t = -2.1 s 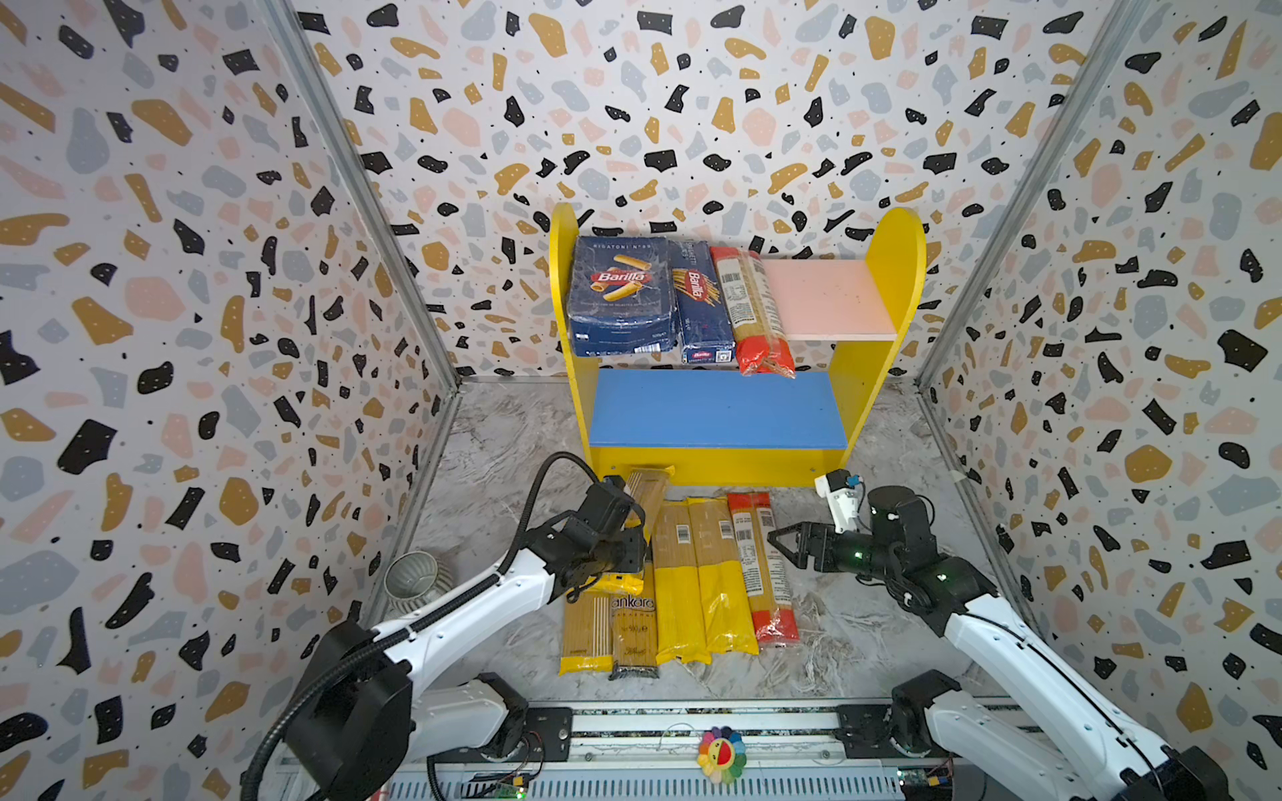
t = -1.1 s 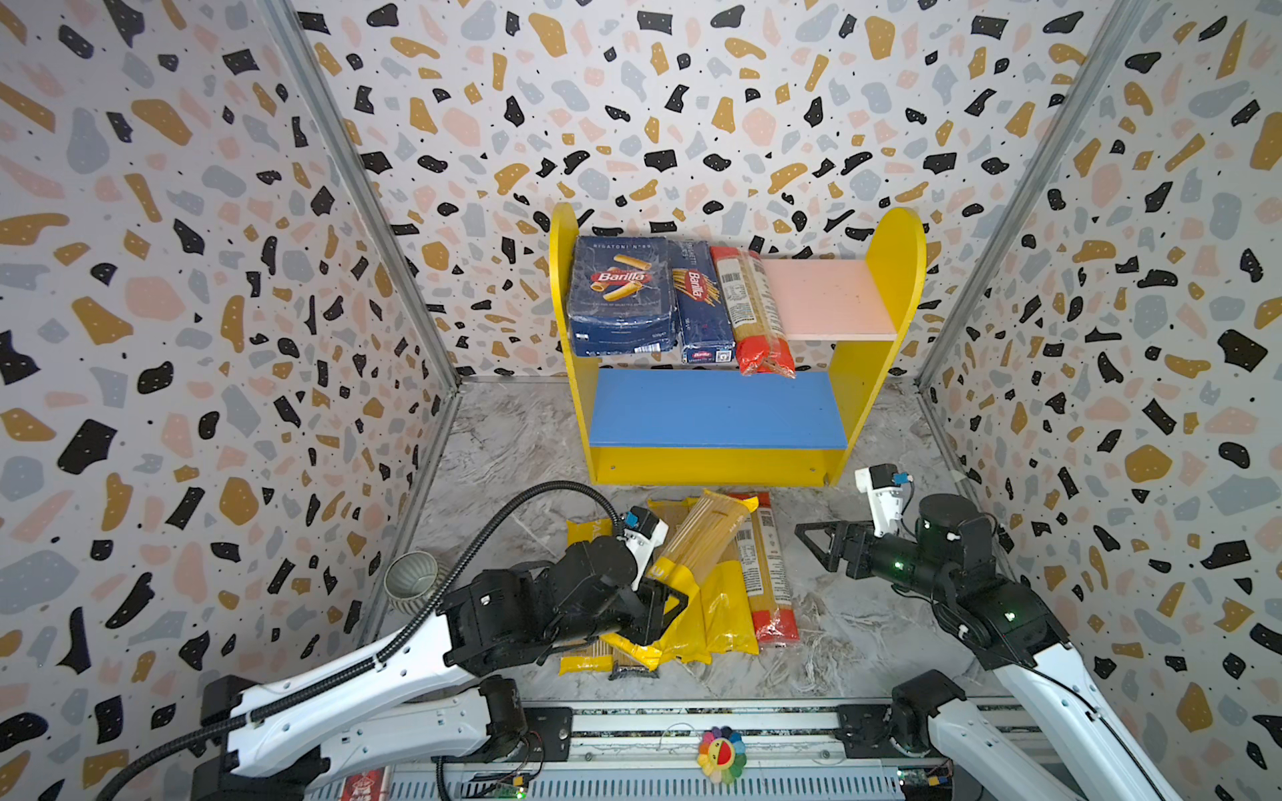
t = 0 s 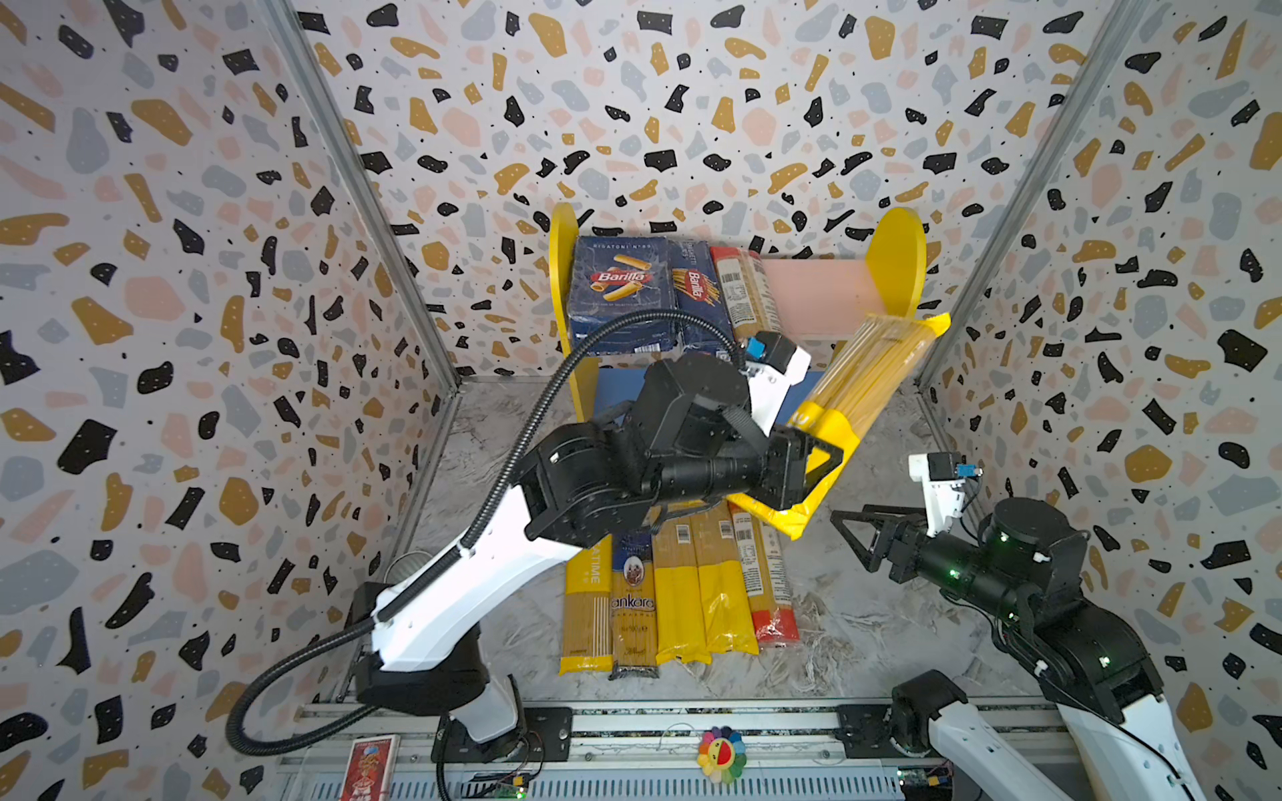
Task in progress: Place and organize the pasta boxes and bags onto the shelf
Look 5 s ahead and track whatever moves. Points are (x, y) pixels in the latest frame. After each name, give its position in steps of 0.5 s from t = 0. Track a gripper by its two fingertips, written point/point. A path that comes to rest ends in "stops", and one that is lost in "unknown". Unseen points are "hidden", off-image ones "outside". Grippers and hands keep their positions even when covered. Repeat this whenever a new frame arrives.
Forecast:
yellow spaghetti bag: (841, 423) (819, 342) (829, 294) (838, 273) (842, 306) (841, 302) (827, 288) (817, 278) stops
robot's left gripper: (815, 449)/(844, 460) (811, 372)/(838, 371) (839, 328)/(859, 319) (845, 298)/(862, 286) (845, 340)/(862, 329) (850, 336)/(866, 324) (842, 327)/(857, 315) (835, 315)/(849, 303) stops
robot's right gripper: (831, 514)/(860, 510) (839, 507)/(872, 503) (842, 495)/(880, 490) (847, 452)/(882, 443) (826, 425)/(858, 412) (822, 382)/(852, 373) (820, 359)/(845, 352) (823, 349)/(838, 345) (836, 341)/(847, 339) (821, 345)/(843, 341) (811, 347)/(830, 344)

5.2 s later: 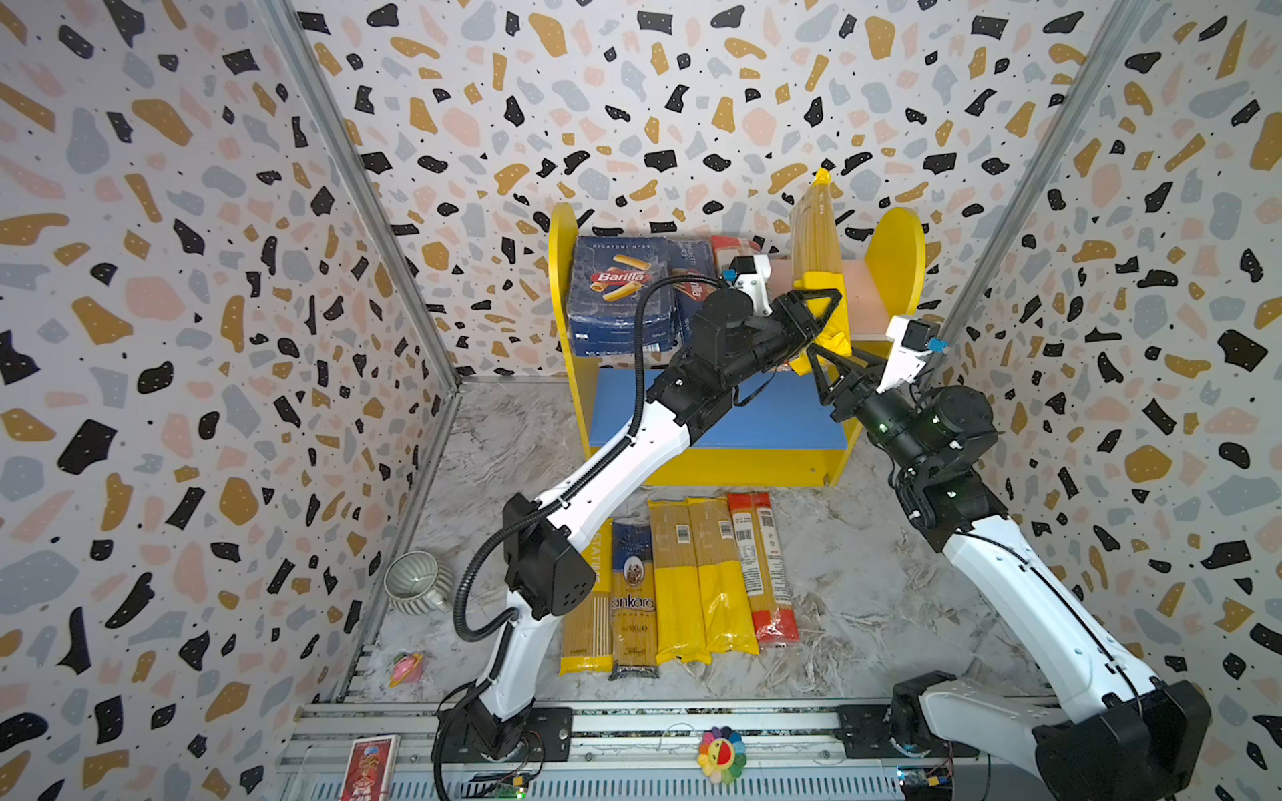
yellow spaghetti bag: (817, 274) (817, 278) (810, 286) (810, 286) (817, 286) (827, 287) (843, 289) (856, 294) (863, 304) stops
robot's left gripper: (839, 310)/(851, 298) (836, 316)/(859, 294) (834, 323)/(865, 294) (824, 325)/(852, 294) (834, 325)/(856, 297) (836, 328)/(864, 290) (836, 330)/(863, 293) (838, 324)/(863, 288) (849, 337)/(875, 307) (768, 385)/(806, 373) (670, 462)/(717, 458)
robot's right gripper: (811, 347)/(829, 343) (822, 341)/(837, 339) (839, 332)/(850, 332) (837, 330)/(847, 329) (843, 334)/(853, 334) (851, 339)/(861, 340) (868, 341)/(879, 343) (874, 342)/(885, 344) (854, 346)/(882, 352) (846, 358)/(889, 365) (856, 409)/(894, 414)

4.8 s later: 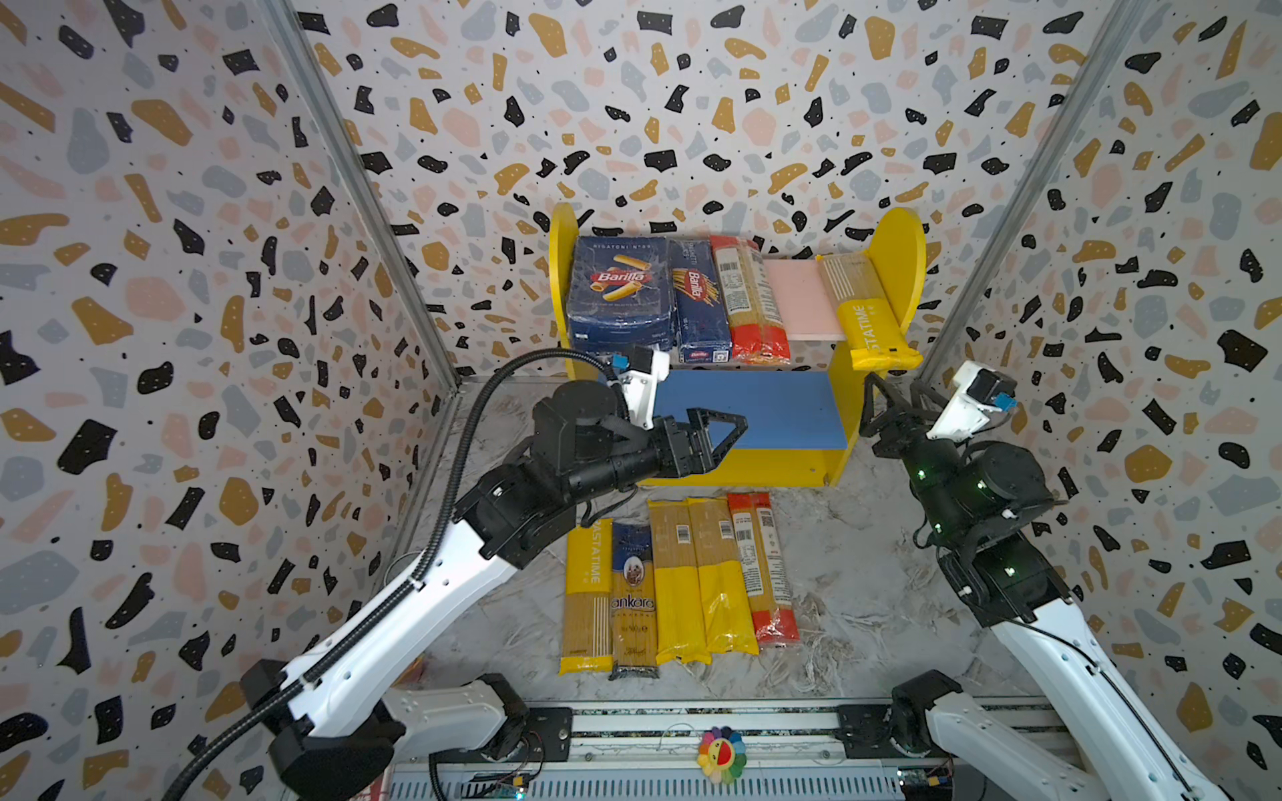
yellow spaghetti bag: (721, 577) (721, 577) (721, 577) (721, 577) (721, 577) (718, 571) (725, 579) (739, 579) (738, 563) (755, 534) (775, 512)
robot's left gripper: (702, 430)/(746, 425) (630, 505)/(680, 500) (593, 580)/(640, 566) (590, 582)/(633, 566) (583, 591)/(626, 575) (577, 592)/(622, 576) (575, 592)/(621, 577) (577, 580)/(625, 566) (582, 565)/(630, 551) (580, 551)/(629, 536) (580, 549)/(630, 534)
robot's right gripper: (867, 376)/(909, 383) (816, 488)/(851, 491) (766, 575)/(801, 571) (735, 575)/(772, 568) (717, 614)/(757, 604) (713, 608)/(738, 601) (731, 612)/(744, 610) (751, 608)/(759, 610) (750, 589)/(754, 593) (773, 565)/(773, 569) (798, 561)/(796, 562)

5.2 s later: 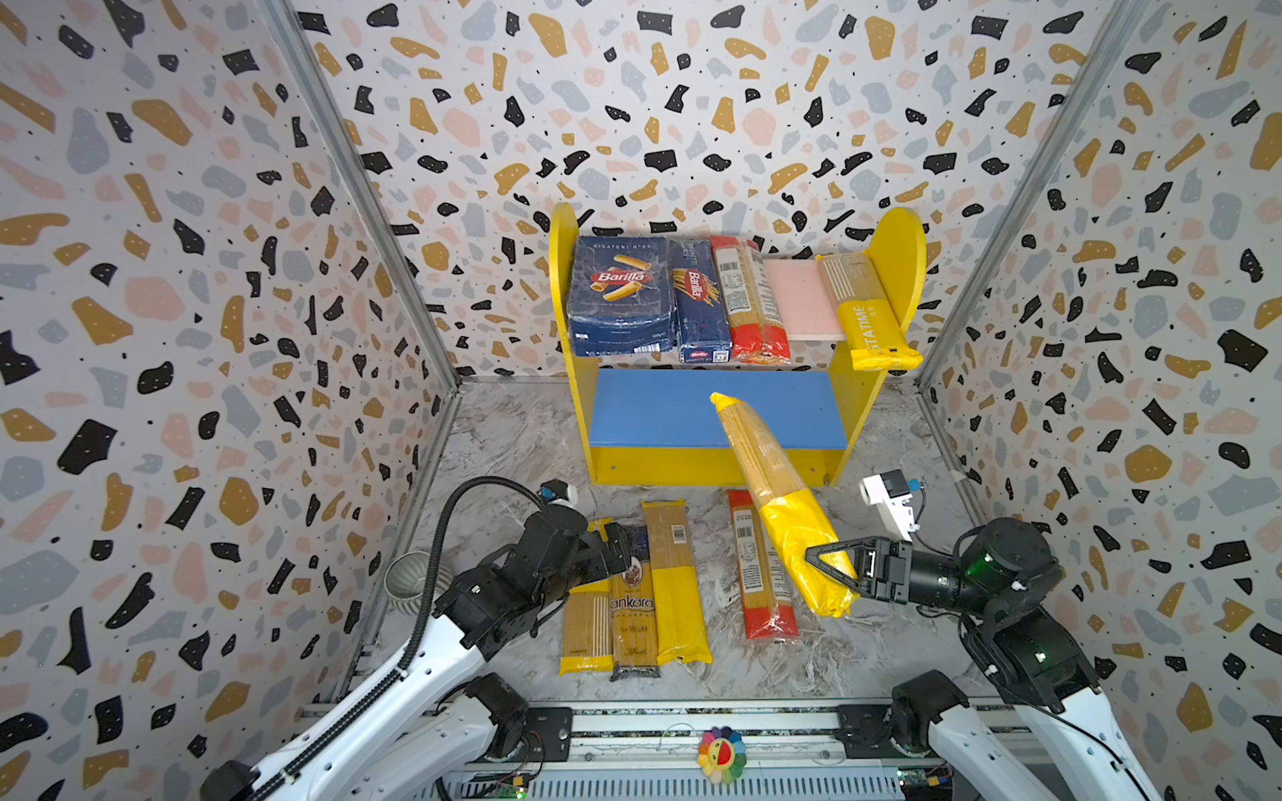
yellow spaghetti bag: (783, 503) (791, 423) (809, 306) (825, 252) (825, 258) (805, 304) stops
robot's left gripper: (579, 549)/(629, 535) (585, 539)/(635, 525) (595, 537)/(645, 525) (602, 539)/(650, 528) (600, 542)/(647, 530) (597, 541)/(644, 529) (591, 542)/(638, 529) (568, 571)/(615, 558) (566, 569)/(614, 557) (569, 553)/(617, 542) (583, 548)/(631, 540)
robot's right gripper: (807, 553)/(804, 554) (804, 483)/(802, 484) (826, 354)/(825, 359) (831, 278)/(835, 282) (821, 299)/(828, 303) (826, 277)/(839, 284) (824, 256)/(843, 261) (809, 485)/(829, 475) (755, 587)/(791, 584) (743, 584)/(784, 581) (733, 585)/(775, 584)

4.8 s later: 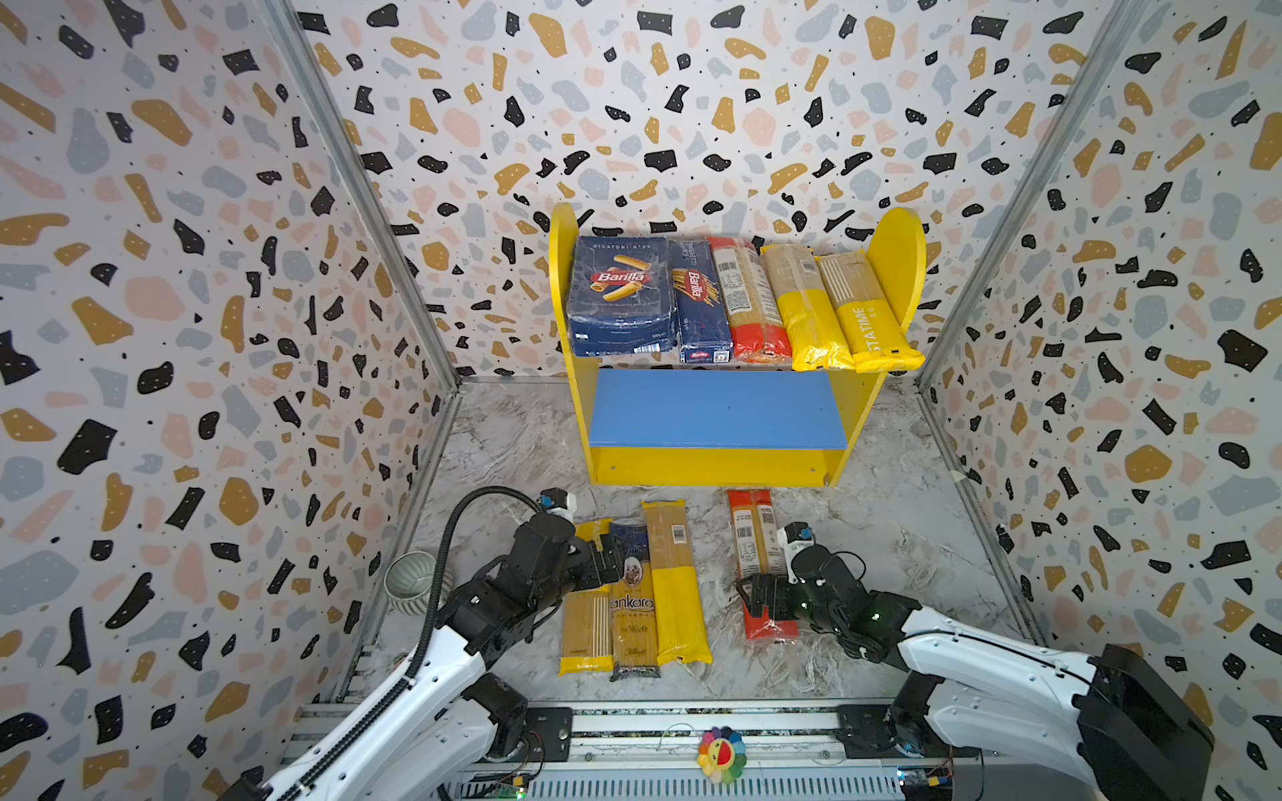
red spaghetti bag: (761, 563) (758, 564) (757, 565) (757, 565) (757, 562) (755, 574) (751, 581) (734, 536) (708, 467) (666, 424) (624, 405)
robot's right gripper: (739, 585)/(781, 584) (722, 589)/(764, 587) (727, 590)/(774, 586) (738, 606)/(789, 601) (744, 595)/(779, 593) (754, 609)/(764, 609) (758, 614)/(766, 615) (741, 575)/(748, 575) (717, 503)/(724, 504) (663, 439)/(670, 441) (615, 427)/(623, 430)

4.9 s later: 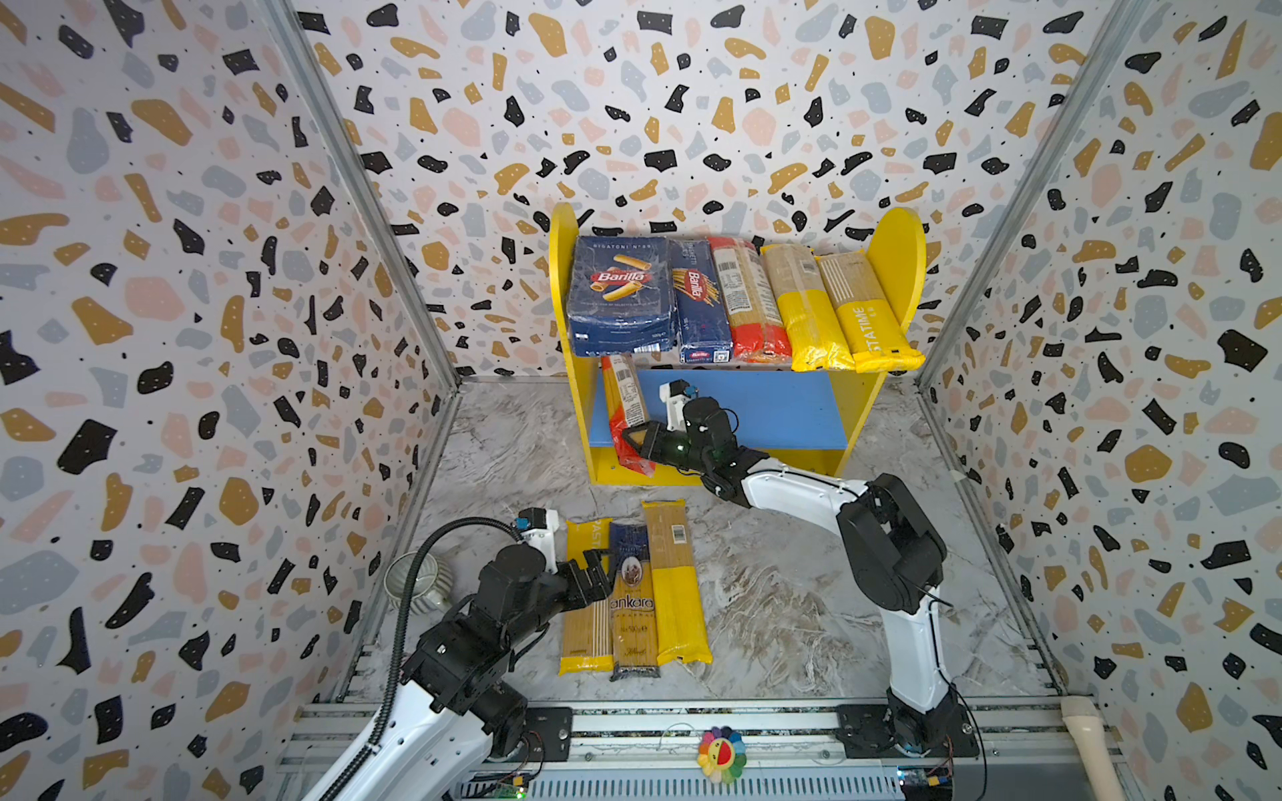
yellow spaghetti bag with barcode: (677, 581) (677, 581) (677, 581) (677, 581) (677, 581) (677, 581) (677, 581) (677, 581) (682, 578) (698, 565) (719, 546)
robot's left gripper: (576, 565)/(620, 554) (575, 568)/(618, 557) (573, 568)/(616, 557) (565, 572)/(609, 560) (564, 567)/(611, 553) (551, 570)/(598, 554) (550, 577)/(596, 560) (551, 574)/(596, 559) (549, 575)/(596, 560) (553, 573)/(601, 559) (560, 567)/(608, 552)
robot's right gripper: (623, 430)/(630, 432) (606, 402)/(624, 408) (623, 430)/(644, 435) (622, 559)/(652, 548) (636, 617)/(677, 599) (649, 617)/(693, 600) (651, 612)/(699, 597) (661, 609)/(708, 594) (675, 604)/(702, 596) (703, 618)/(716, 616) (743, 615)/(752, 615)

